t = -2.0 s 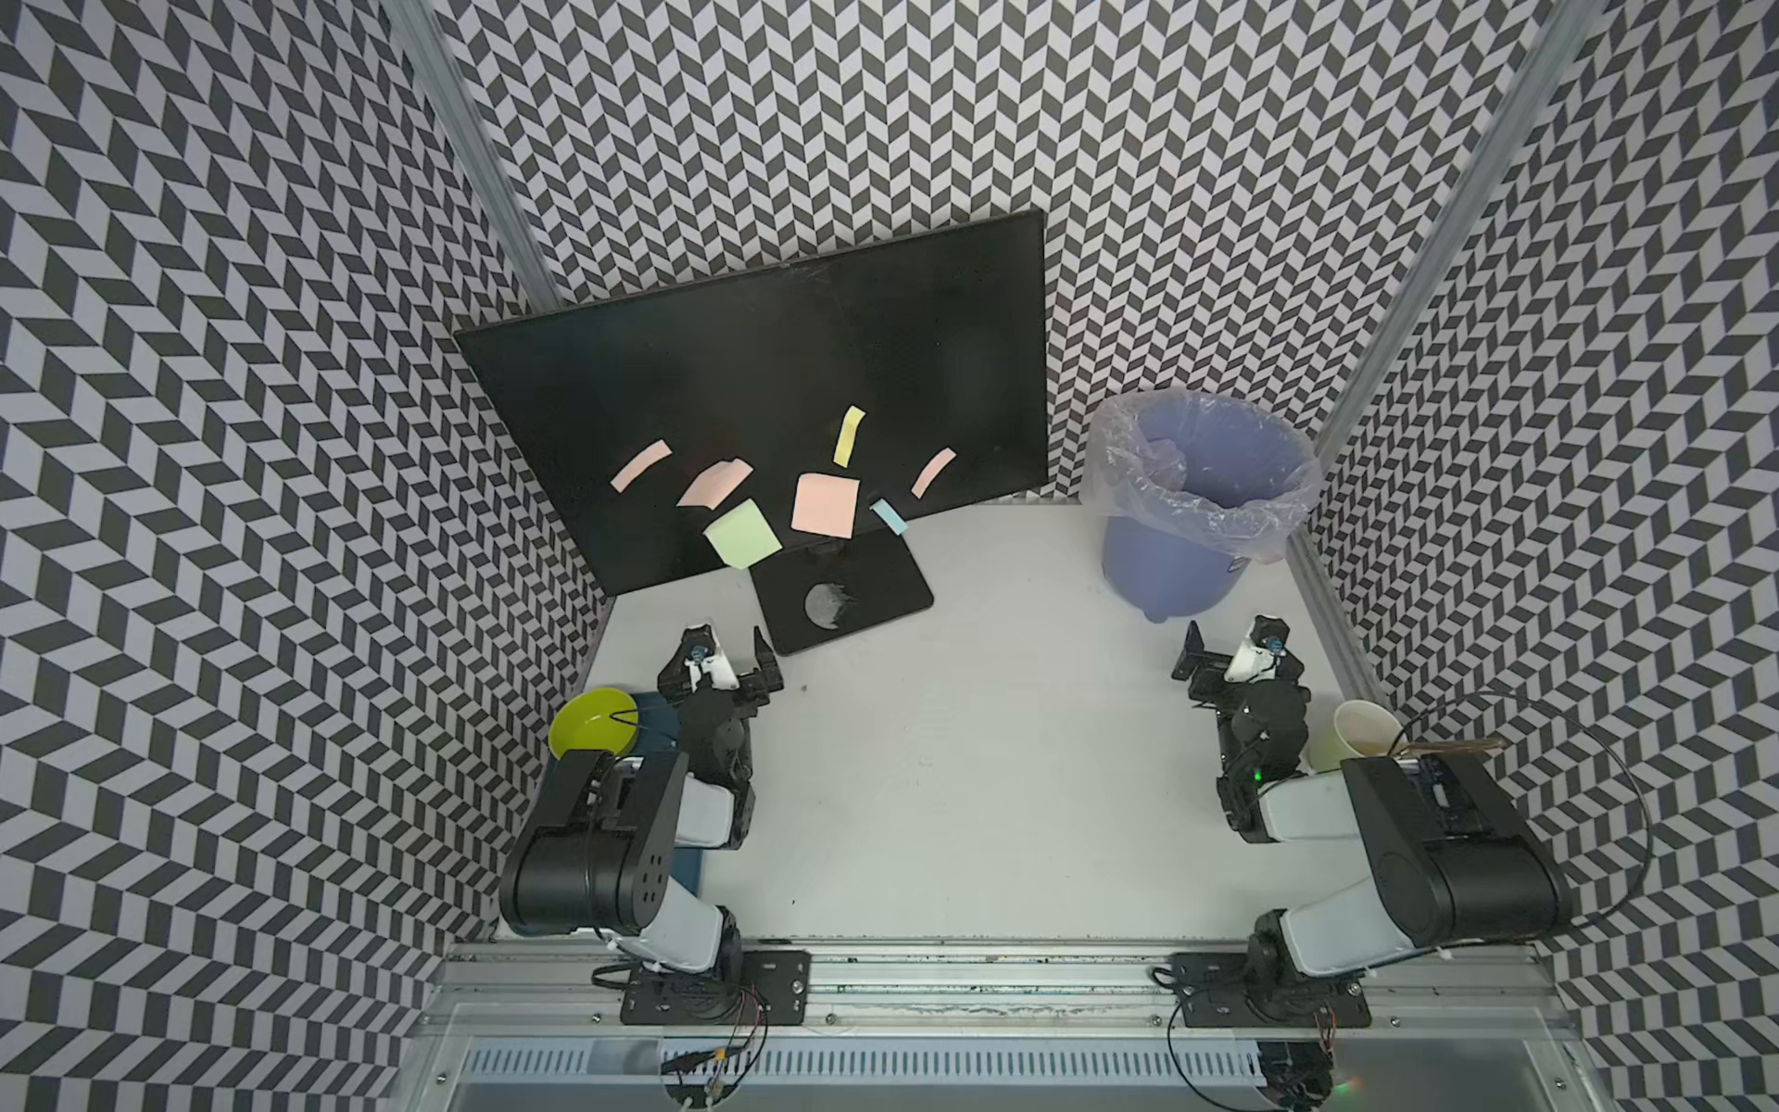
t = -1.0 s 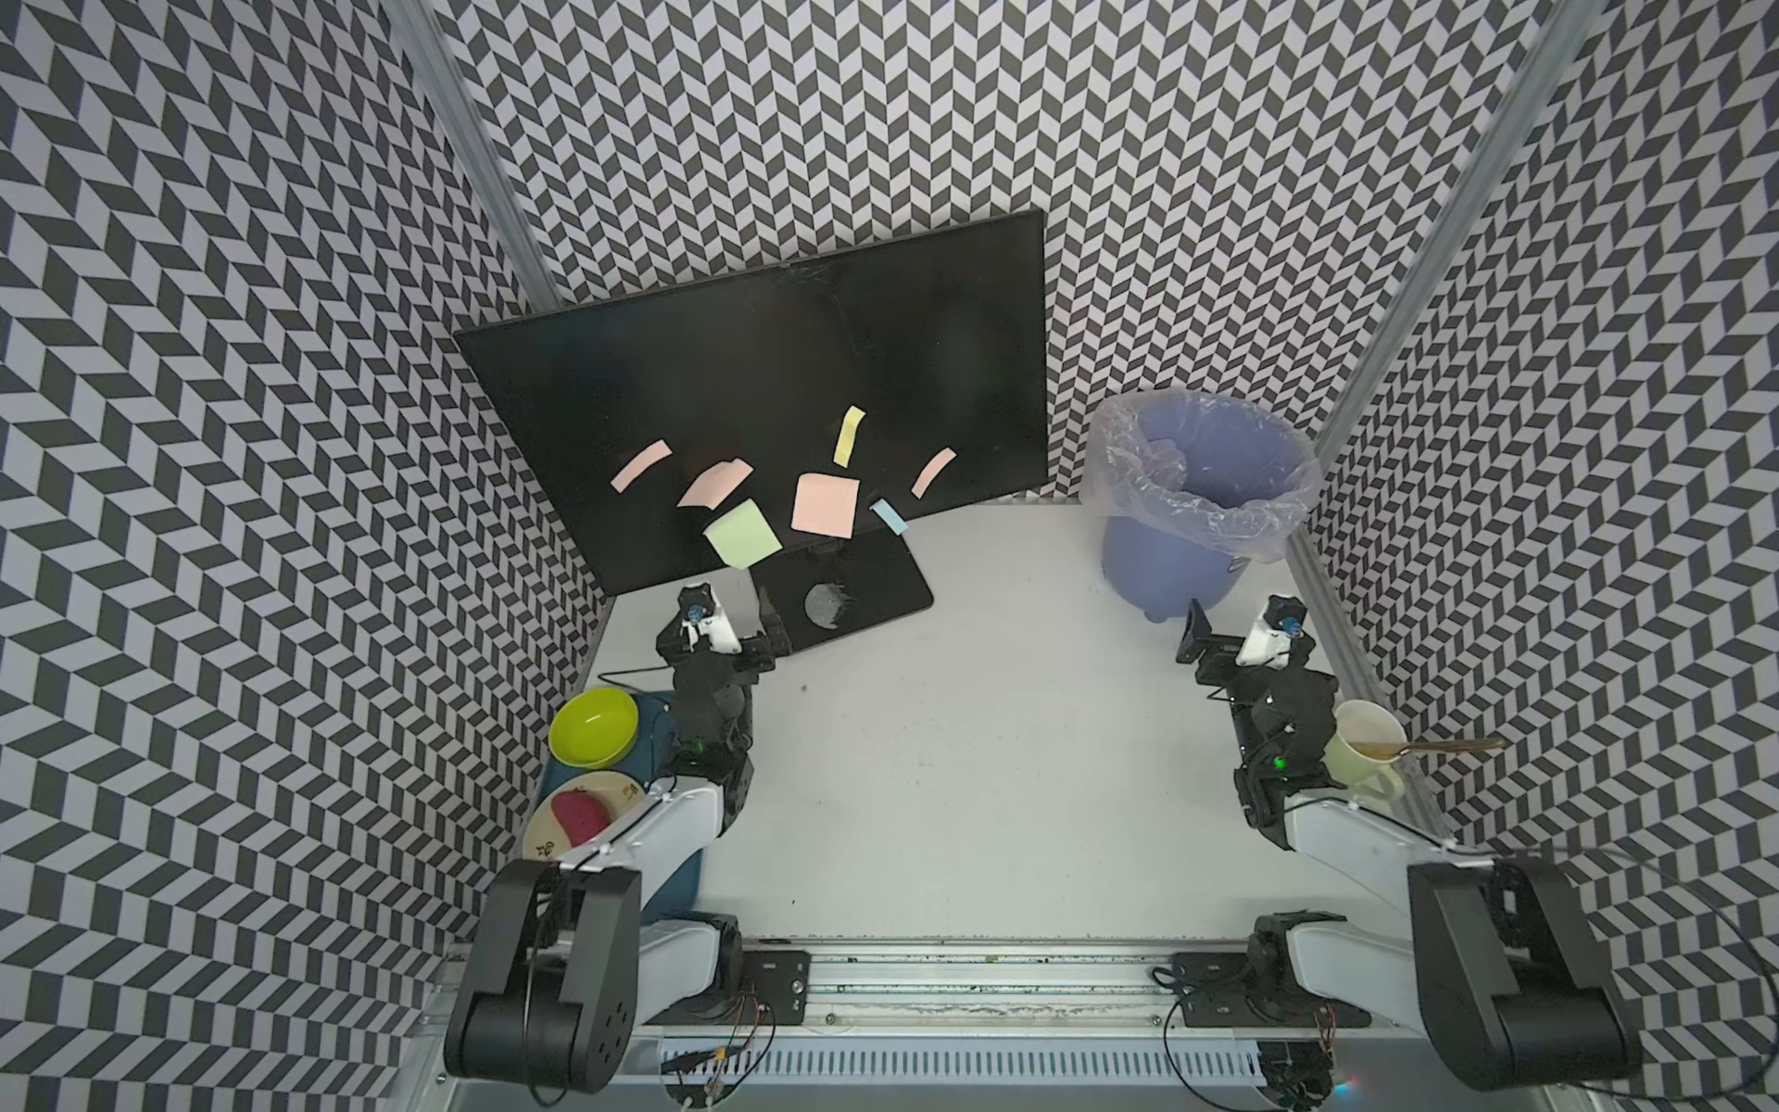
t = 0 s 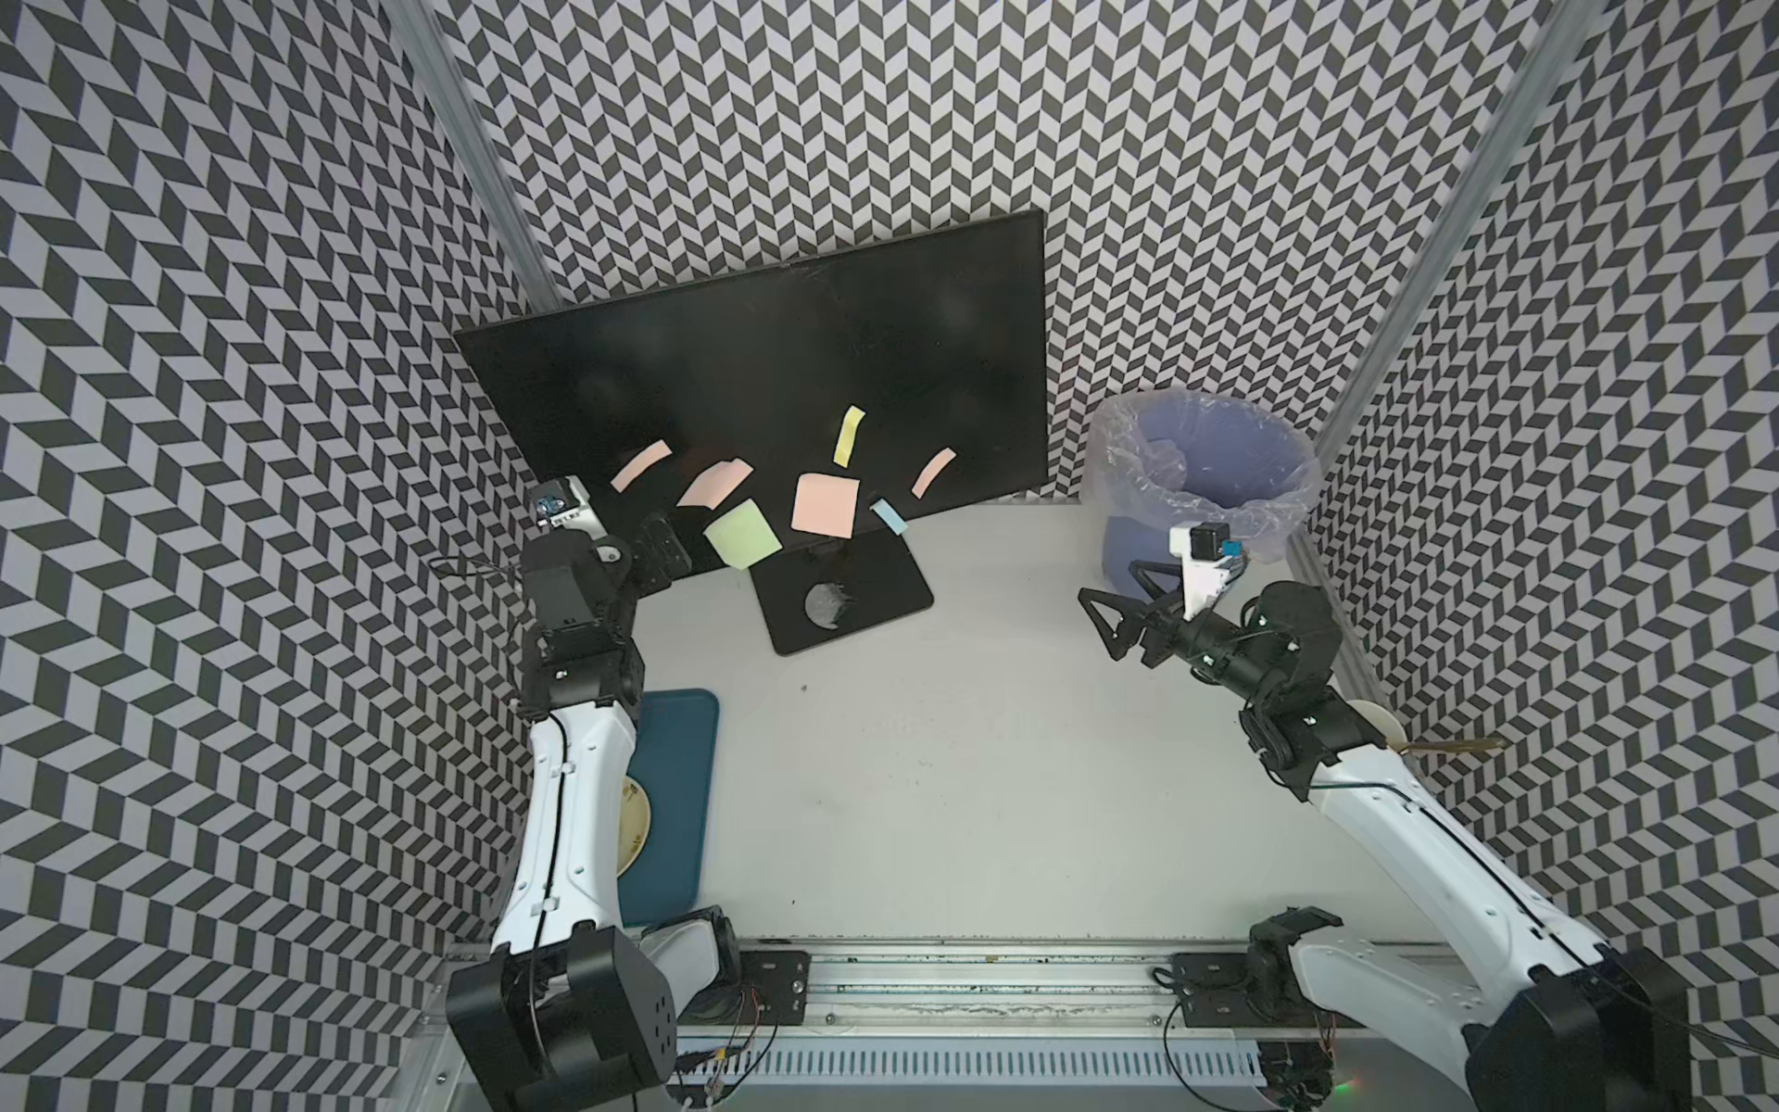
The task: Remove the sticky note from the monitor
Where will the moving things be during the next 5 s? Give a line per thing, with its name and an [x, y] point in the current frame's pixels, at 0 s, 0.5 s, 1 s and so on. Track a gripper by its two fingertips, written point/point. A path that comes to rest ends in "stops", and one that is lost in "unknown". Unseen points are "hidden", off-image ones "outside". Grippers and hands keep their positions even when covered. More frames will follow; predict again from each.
narrow pink sticky note: [639, 464] [639, 464] [639, 464] [640, 463] [643, 456] [664, 445] [870, 434] [978, 461] [1001, 481] [1006, 481] [1123, 439]
robot's left gripper: [585, 543]/[661, 514] [568, 479]/[623, 464] [601, 465]/[632, 458] [625, 473]/[642, 471] [635, 475]/[636, 475] [663, 465]/[664, 465] [863, 457]/[863, 457] [971, 486]/[972, 486] [996, 499]/[996, 500] [991, 498]/[1007, 504] [927, 487]/[972, 500]
robot's right gripper: [1079, 594]/[1127, 568] [1067, 598]/[1112, 566] [1059, 603]/[1102, 571] [1055, 604]/[1098, 572] [1054, 605]/[1098, 573] [1054, 600]/[1096, 570] [1045, 532]/[1061, 512] [1022, 481]/[1020, 474] [999, 487]/[996, 484] [1007, 479]/[1006, 478] [1134, 424]/[1136, 424]

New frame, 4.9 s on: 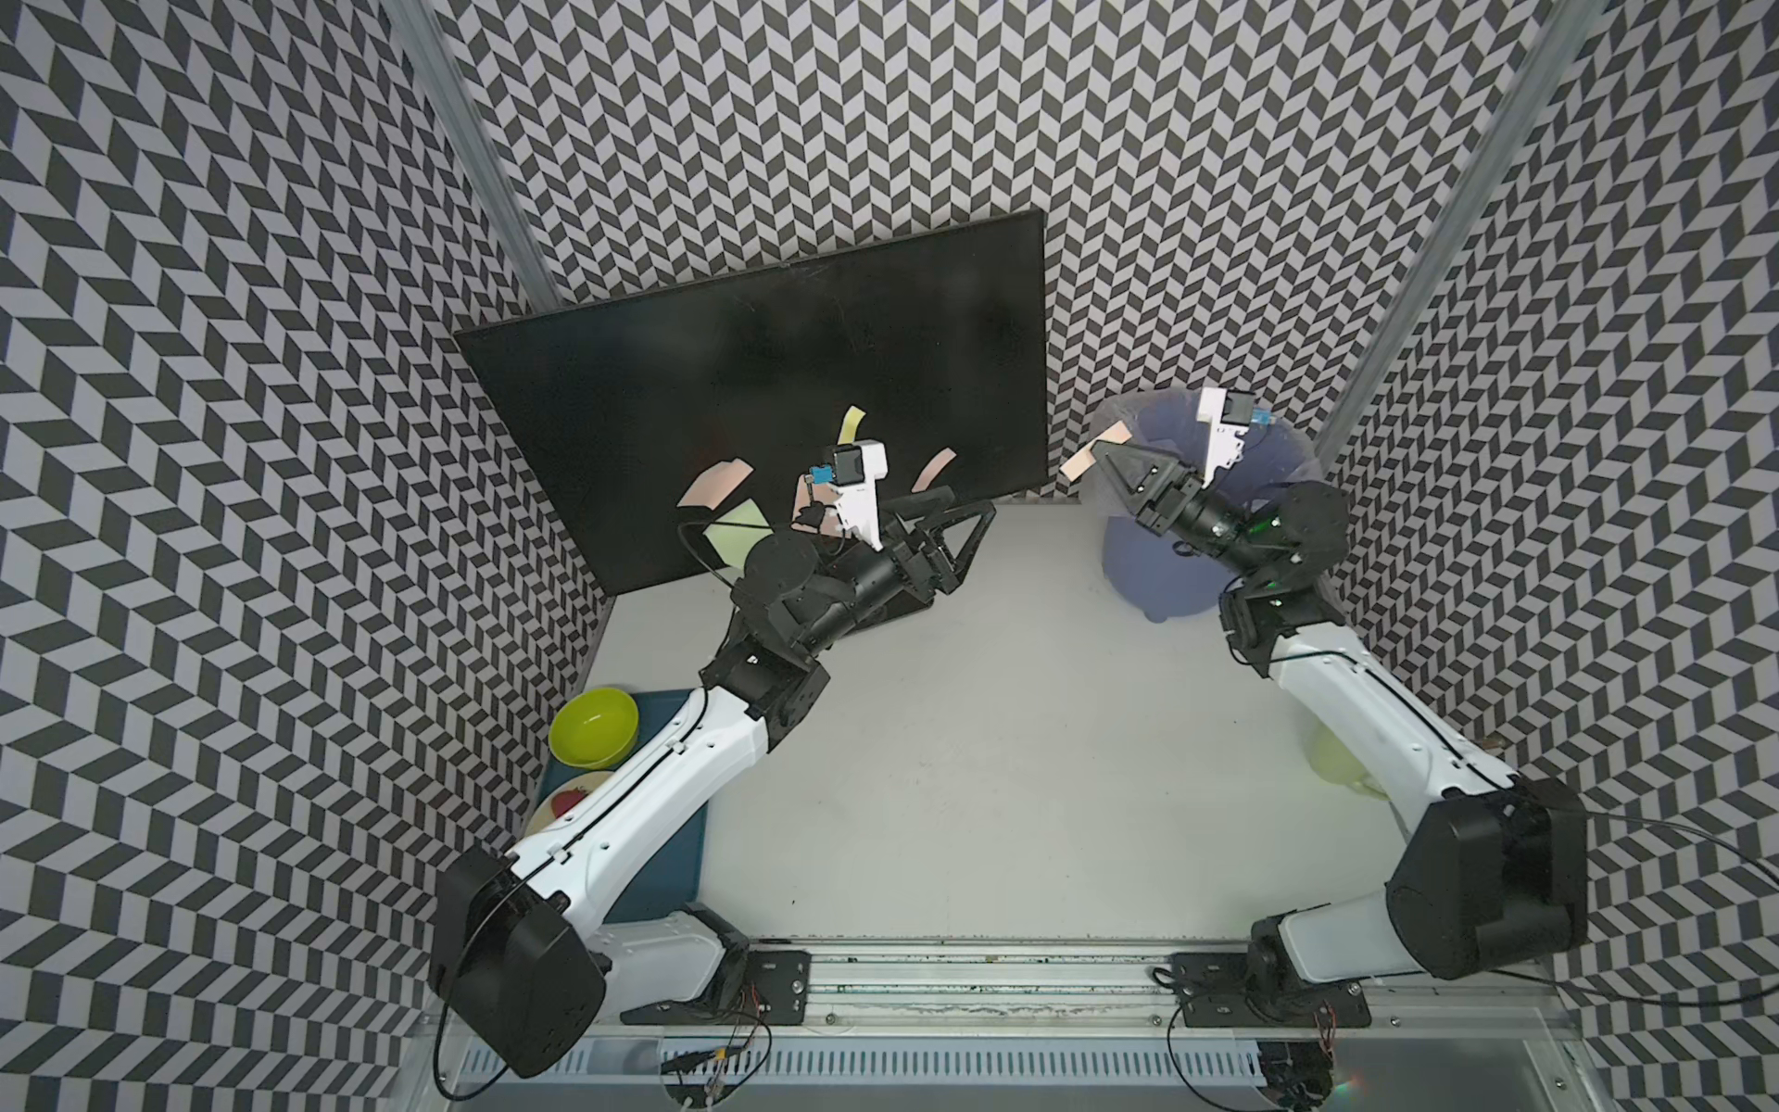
narrow pink sticky note: [1095, 450] [1234, 395] hidden hidden hidden hidden hidden hidden hidden hidden hidden
robot's left gripper: [948, 490]/[988, 503] [867, 503]/[920, 508] [844, 511]/[899, 512] [840, 514]/[894, 513] [840, 517]/[893, 516] [798, 514]/[855, 506] [739, 521]/[797, 505] [702, 524]/[758, 505] [685, 517]/[733, 495] [654, 462]/[720, 471] [687, 473]/[707, 482]
robot's right gripper: [1097, 444]/[1097, 443] [1231, 388]/[1238, 388] [1183, 440]/[1222, 437] [1181, 483]/[1243, 476] [1181, 505]/[1246, 498] [1193, 502]/[1261, 499] [1174, 463]/[1235, 461] [1142, 456]/[1201, 450] [1134, 449]/[1186, 443] [1121, 453]/[1171, 445] [1113, 457]/[1162, 448]

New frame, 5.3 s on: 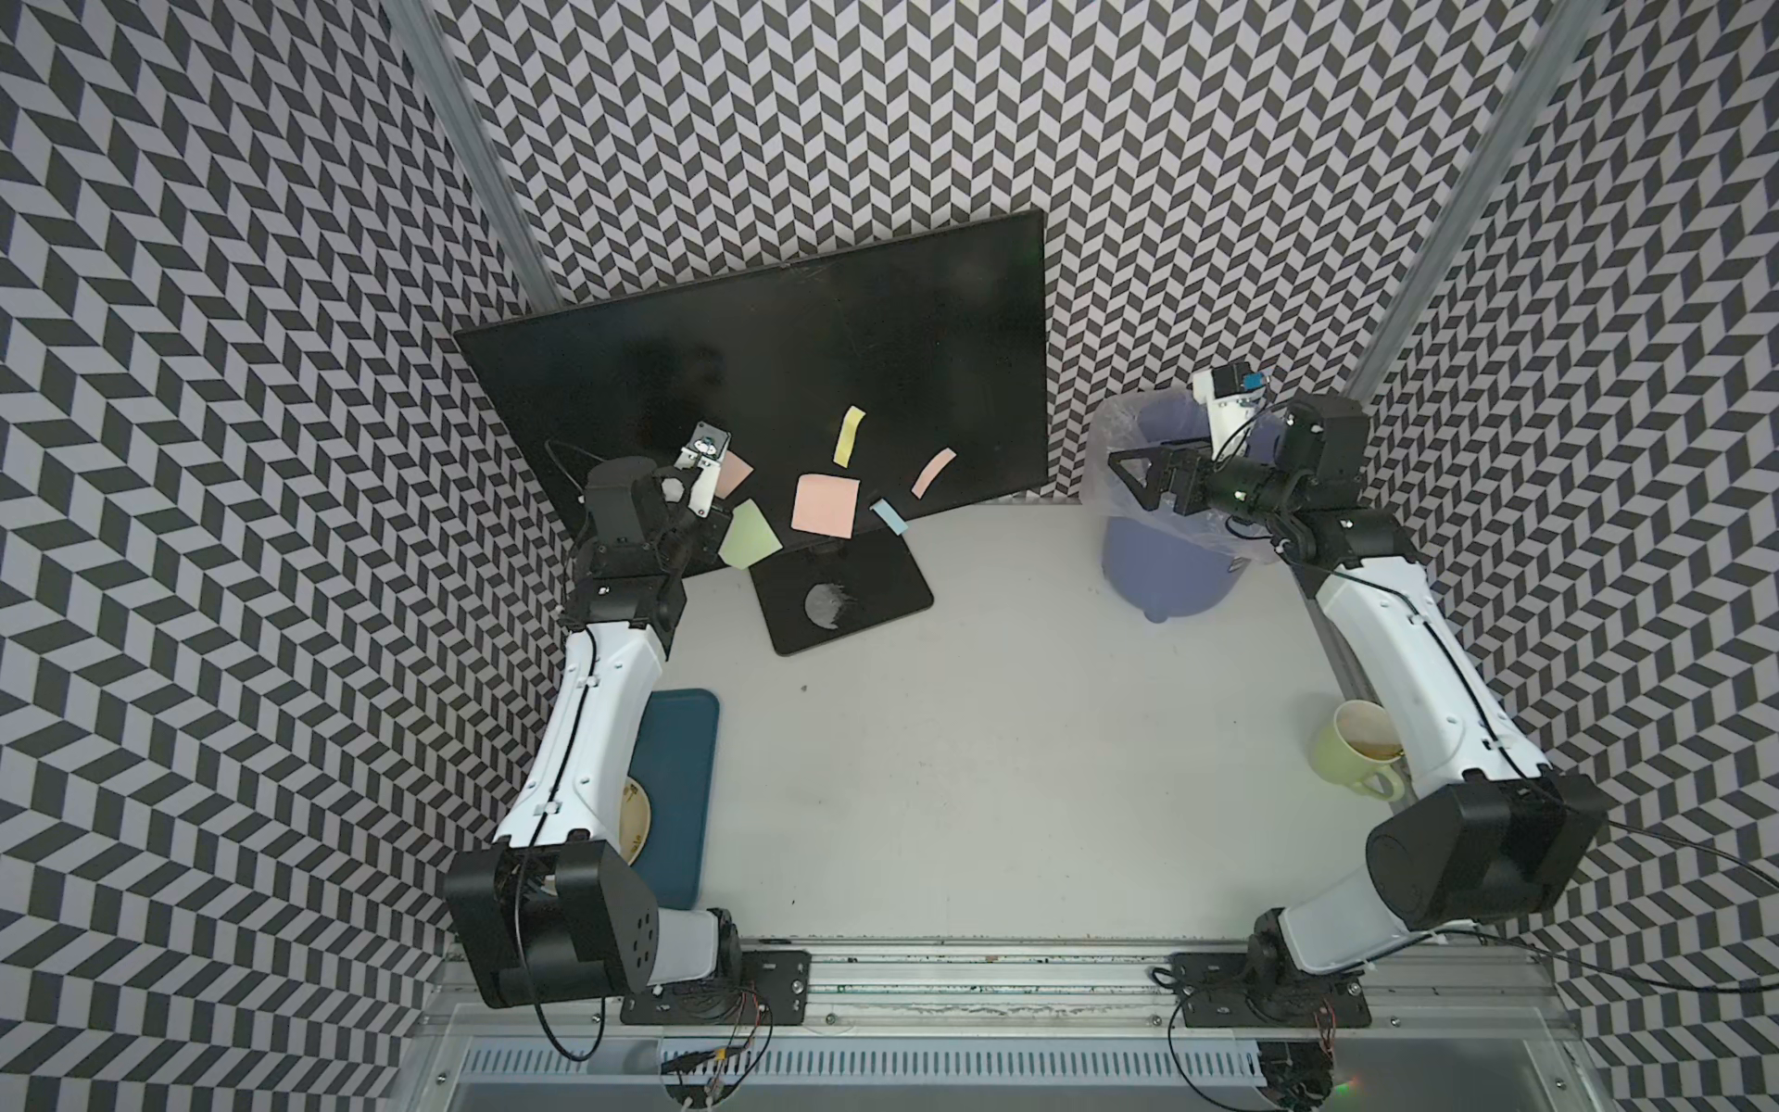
curled wide pink sticky note: [717, 481] [774, 485] [854, 506] [945, 573] [945, 573] [954, 570] [1140, 443] hidden hidden hidden hidden
robot's left gripper: [703, 481]/[704, 481] [727, 478]/[728, 479] [850, 508]/[851, 509] [934, 567]/[934, 568] [935, 566]/[936, 567] [915, 541]/[944, 596] [861, 520]/[917, 582] [788, 510]/[859, 542] [728, 529]/[803, 537] [681, 581]/[742, 558] [716, 585]/[745, 562]
robot's right gripper: [1110, 458]/[1159, 448] [1105, 458]/[1153, 447] [1029, 502]/[1061, 457] [963, 559]/[976, 505] [958, 572]/[962, 546] [955, 564]/[955, 561] [1149, 435]/[1152, 433] [1221, 396]/[1240, 391] [1180, 413]/[1235, 400] [1090, 462]/[1141, 448] [1085, 470]/[1131, 457]

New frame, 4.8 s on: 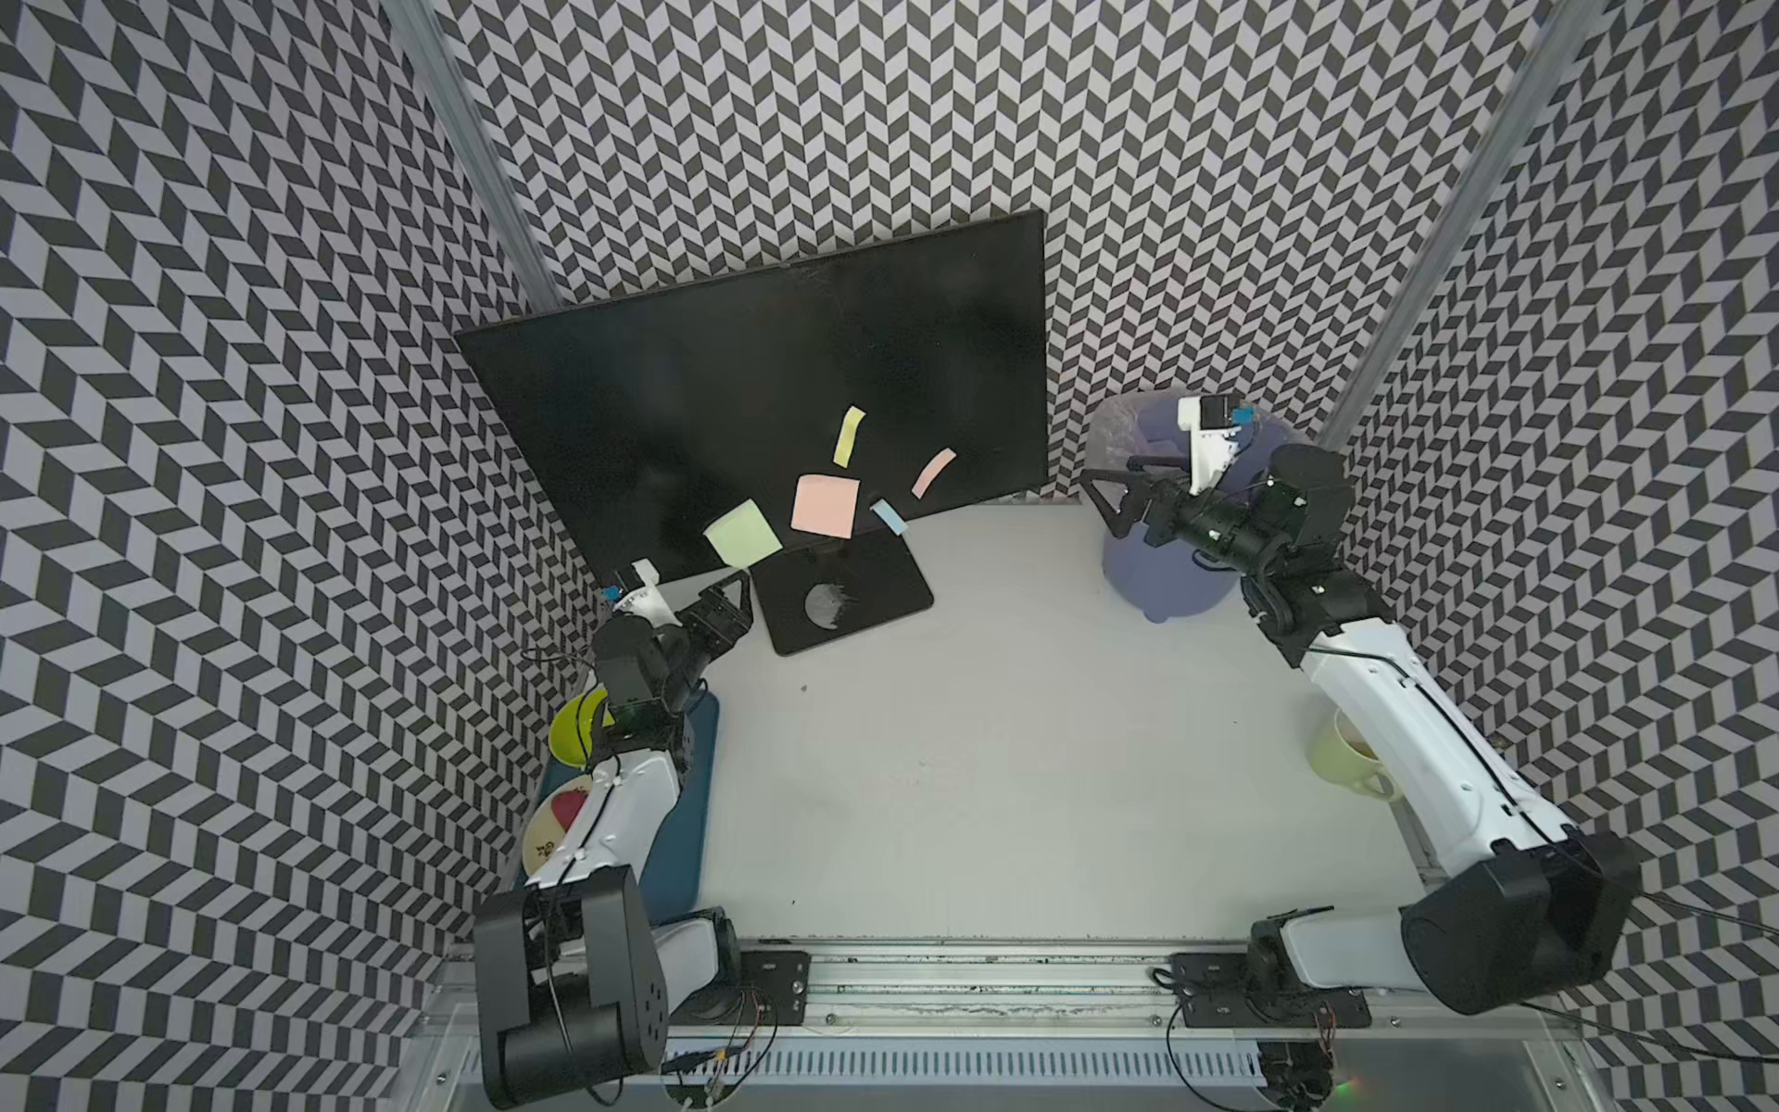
green square sticky note: [742, 534] [742, 534] [742, 534] [748, 529] [759, 522] [840, 498] [937, 502] [963, 501] [1153, 414] hidden hidden
robot's left gripper: [708, 601]/[744, 574] [732, 585]/[755, 563] [731, 554]/[750, 536] [741, 547]/[745, 544] [747, 539]/[747, 539] [840, 508]/[840, 507] [944, 513]/[944, 513] [946, 513]/[954, 513] [858, 509]/[897, 505] [790, 534]/[841, 518] [767, 545]/[819, 526]
robot's right gripper: [1083, 474]/[1128, 462] [1084, 471]/[1126, 458] [1084, 470]/[1126, 456] [1082, 478]/[1123, 465] [1081, 488]/[1117, 479] [1016, 504]/[1029, 501] [982, 510]/[981, 511] [981, 509]/[980, 509] [1170, 423]/[1171, 423] [1222, 426]/[1248, 426] [1201, 434]/[1260, 434]

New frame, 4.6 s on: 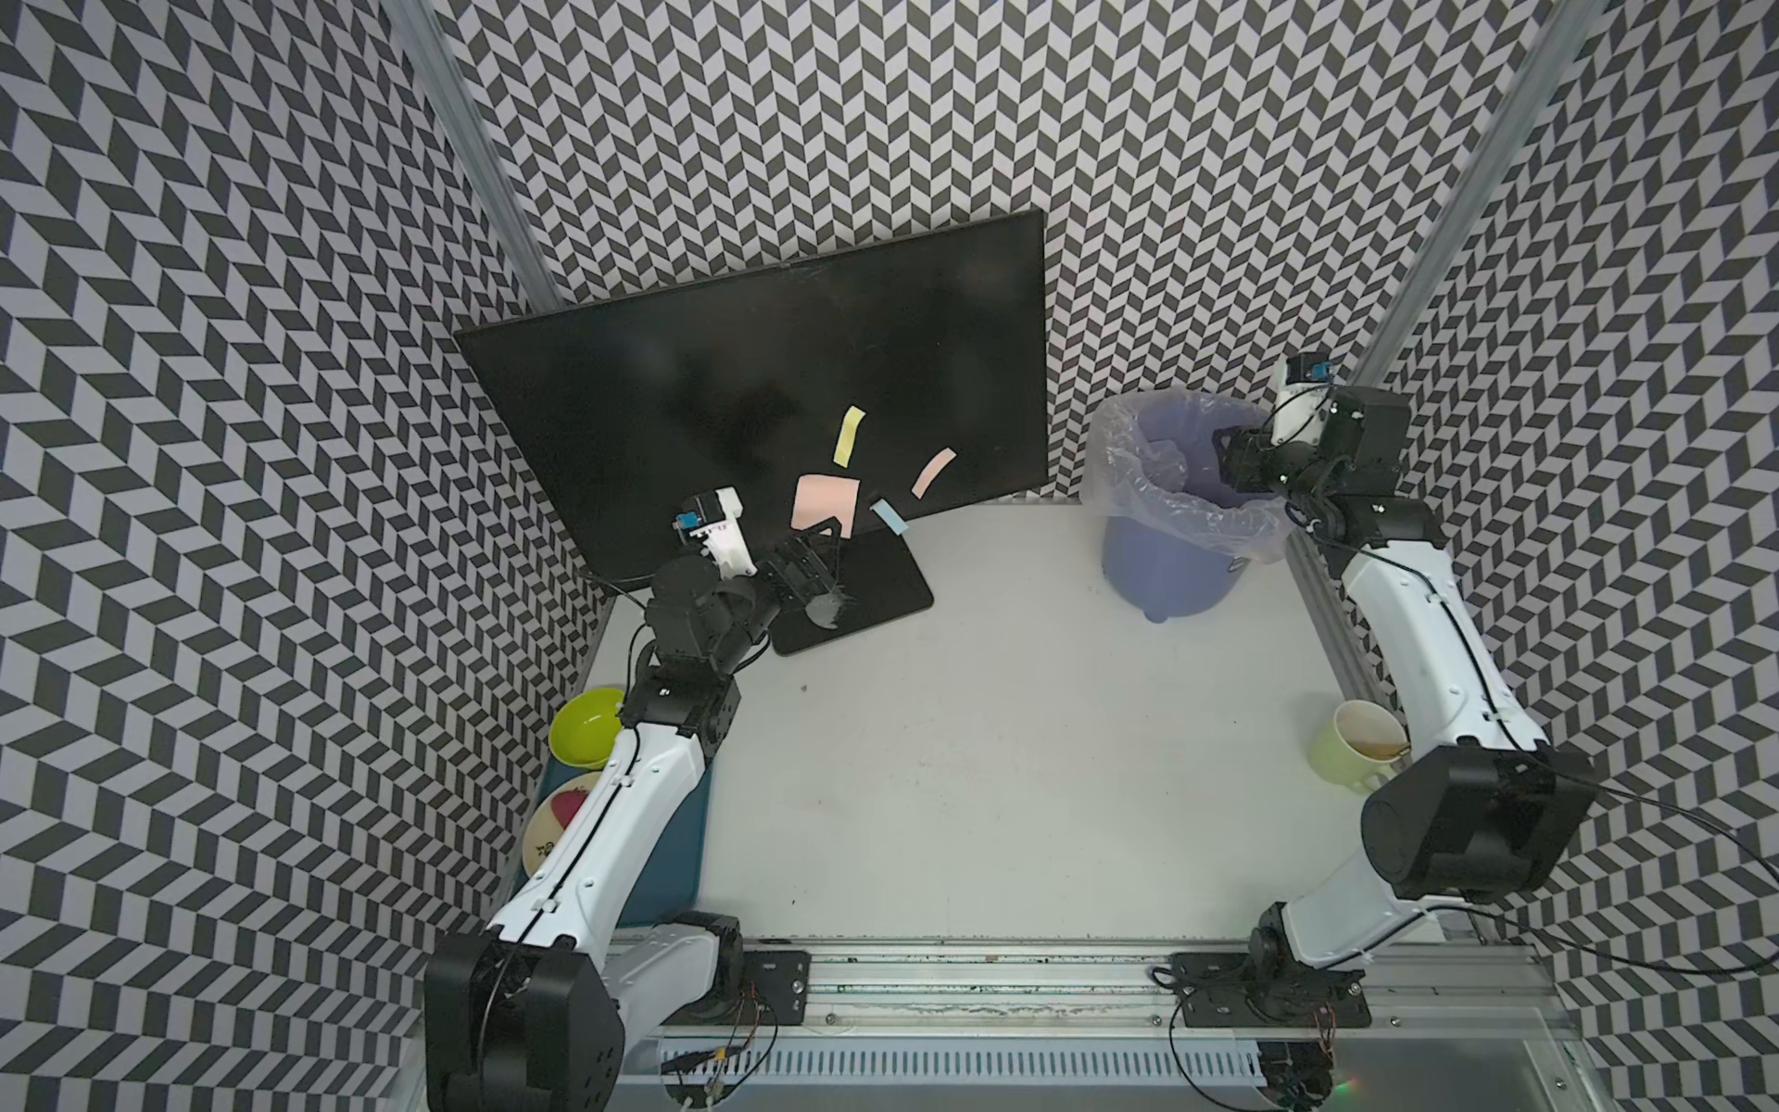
pink square sticky note: [826, 503] [826, 503] [826, 503] [826, 503] [870, 517] [914, 531] [956, 531] [1011, 511] [1163, 438] [1214, 425] [1179, 478]
robot's left gripper: [781, 538]/[833, 521] [770, 549]/[819, 529] [800, 551]/[833, 530] [821, 522]/[830, 516] [829, 518]/[830, 518] [902, 546]/[902, 546] [958, 549]/[958, 549] [947, 545]/[969, 538] [852, 535]/[894, 524] [827, 506]/[871, 492] [823, 476]/[862, 460]
robot's right gripper: [1215, 434]/[1255, 433] [1189, 438]/[1251, 439] [1143, 460]/[1191, 462] [1148, 458]/[1194, 458] [1131, 479]/[1167, 481] [1008, 535]/[1017, 535] [983, 542]/[983, 543] [1005, 528]/[1005, 528] [1186, 442]/[1188, 443] [1204, 417]/[1238, 420] [1162, 428]/[1222, 429]

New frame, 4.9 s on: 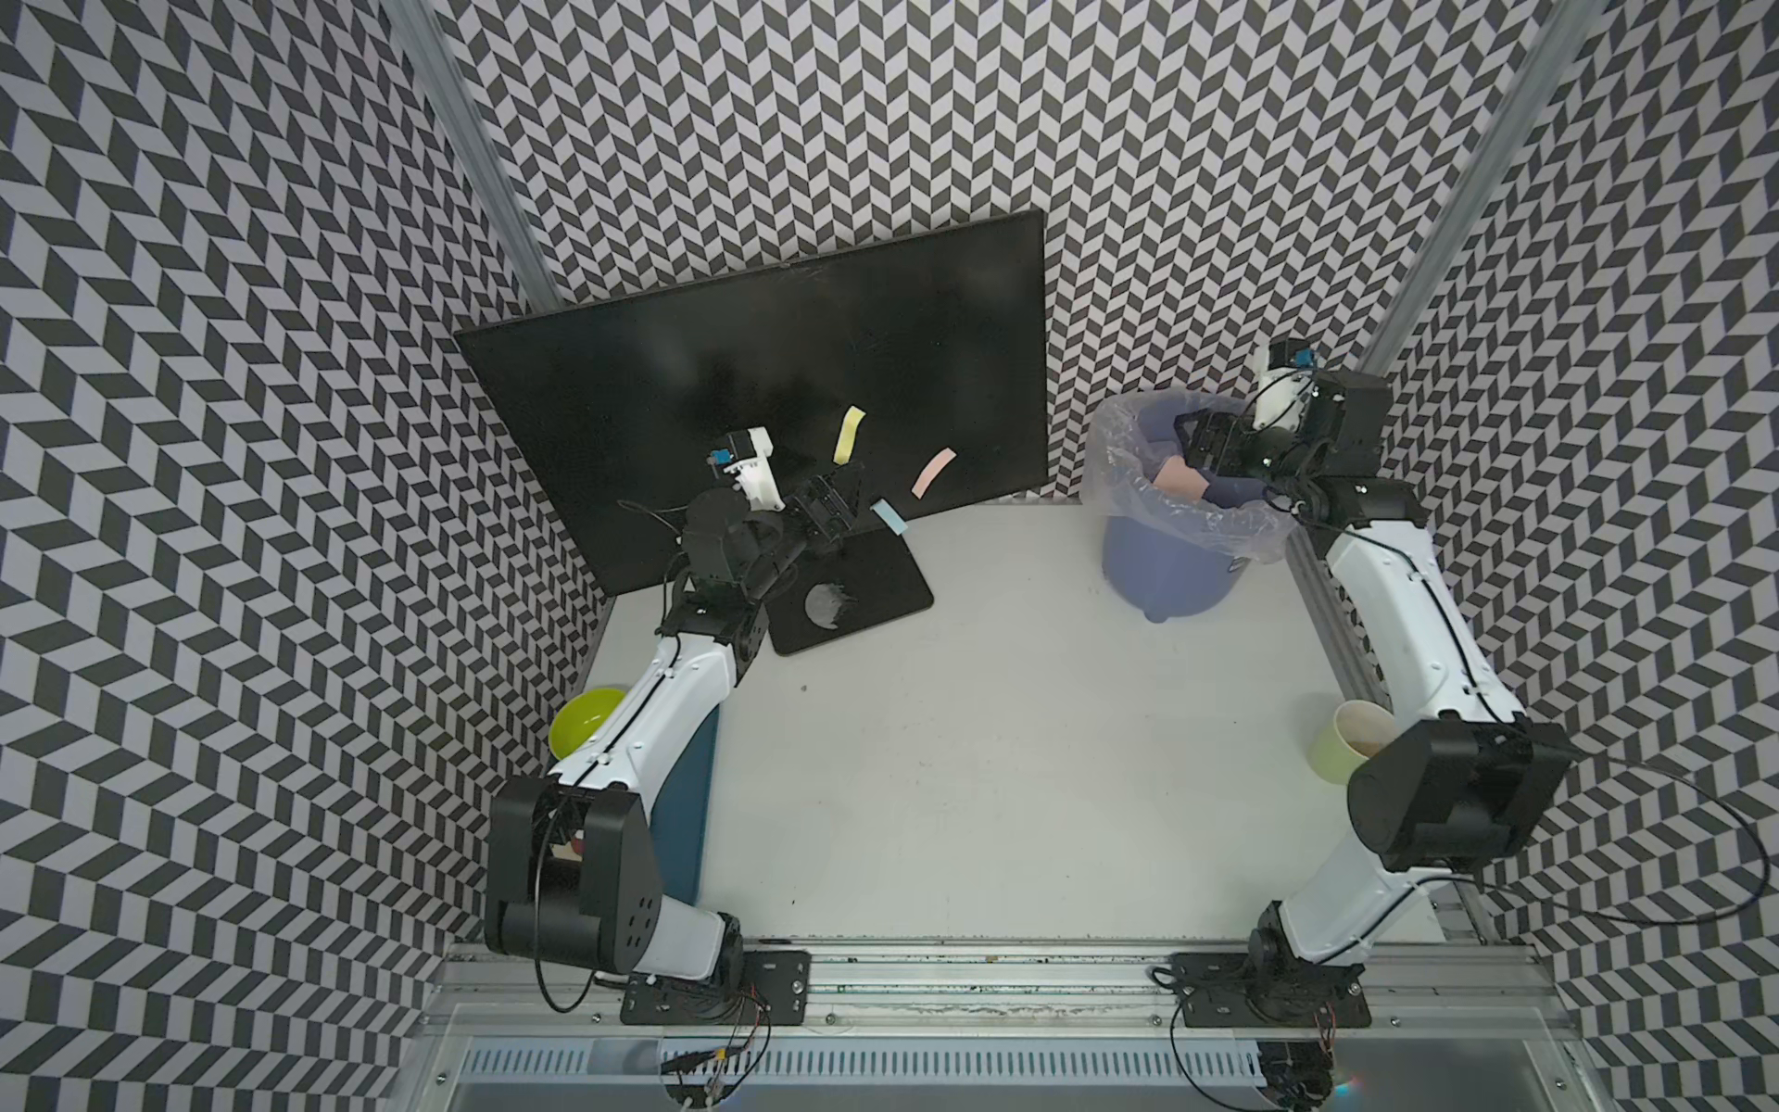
narrow yellow sticky note: [848, 434] [848, 436] [848, 439] [937, 461] [978, 481] [984, 486] [1079, 459] [1198, 414] hidden hidden hidden
robot's left gripper: [820, 481]/[862, 465] [838, 453]/[854, 446] [849, 455]/[850, 454] [932, 480]/[933, 480] [974, 499]/[975, 499] [981, 504]/[981, 504] [958, 510]/[986, 512] [887, 519]/[932, 512] [869, 551]/[915, 538] [869, 577]/[910, 560] [876, 565]/[909, 550]
robot's right gripper: [1175, 420]/[1234, 423] [1125, 451]/[1182, 450] [1105, 460]/[1156, 459] [1019, 497]/[1024, 504] [991, 490]/[985, 493] [984, 489]/[984, 489] [1046, 467]/[1045, 467] [1198, 411]/[1200, 411] [1171, 447]/[1222, 450] [1147, 436]/[1198, 441] [1142, 436]/[1183, 445]

